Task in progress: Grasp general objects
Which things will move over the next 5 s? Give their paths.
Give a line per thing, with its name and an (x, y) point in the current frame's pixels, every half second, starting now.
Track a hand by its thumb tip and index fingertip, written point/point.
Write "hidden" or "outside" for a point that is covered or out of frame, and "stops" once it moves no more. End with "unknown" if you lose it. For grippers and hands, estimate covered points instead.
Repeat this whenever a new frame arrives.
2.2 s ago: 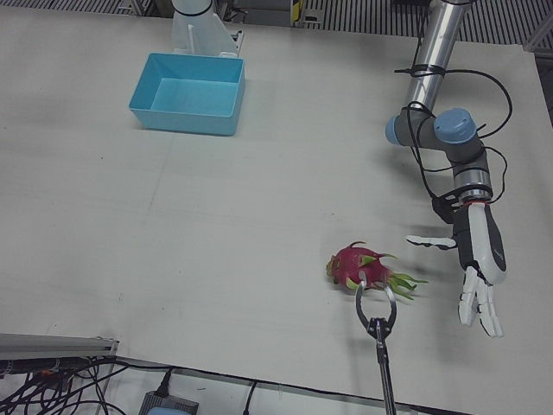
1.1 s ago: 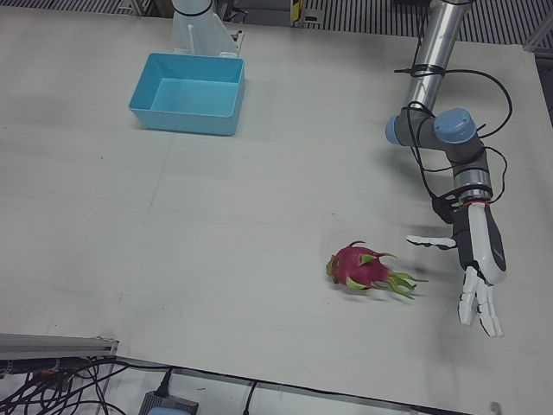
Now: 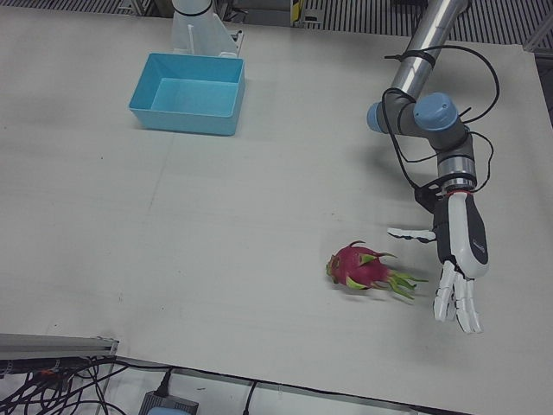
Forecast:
white five-fingered robot hand: (389, 231)/(440, 318) (356, 211)/(386, 301) (323, 191)/(333, 283) (307, 185)/(305, 278) (315, 199)/(315, 290) (322, 212)/(323, 302) (324, 219)/(327, 298) (326, 226)/(331, 294) (327, 233)/(335, 290) (332, 237)/(342, 303) (337, 241)/(349, 316)

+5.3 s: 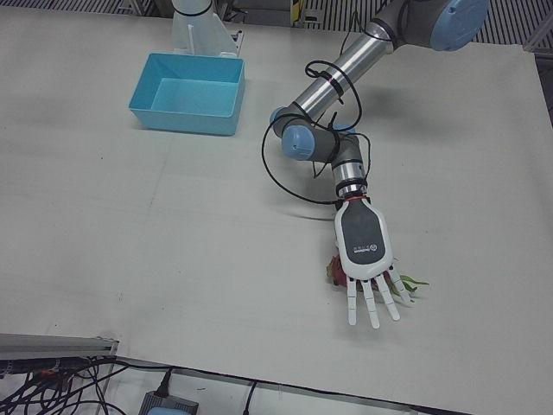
pink dragon fruit: (364, 271) (363, 276) (362, 279) (360, 280) (358, 279) (343, 266) (318, 245) (276, 225) (213, 207) (163, 158) (119, 100)
white five-fingered robot hand: (340, 244)/(353, 323) (343, 247)/(355, 324) (344, 249)/(358, 325) (342, 250)/(354, 310) (339, 251)/(352, 303) (322, 237)/(338, 291) (295, 210)/(313, 270) (261, 184)/(269, 249) (218, 162)/(197, 231) (186, 120)/(140, 177) (157, 72)/(87, 113)

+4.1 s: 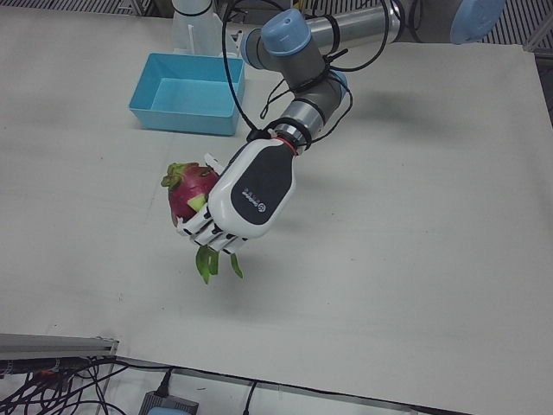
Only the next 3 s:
pink dragon fruit: (198, 202) (153, 144) (114, 92) (119, 78) (125, 64) (147, 64) (185, 77)
white five-fingered robot hand: (207, 156)/(181, 227) (179, 109)/(127, 162) (154, 65)/(81, 103) (157, 54)/(86, 86) (160, 43)/(90, 68) (164, 41)/(89, 61) (168, 46)/(84, 63)

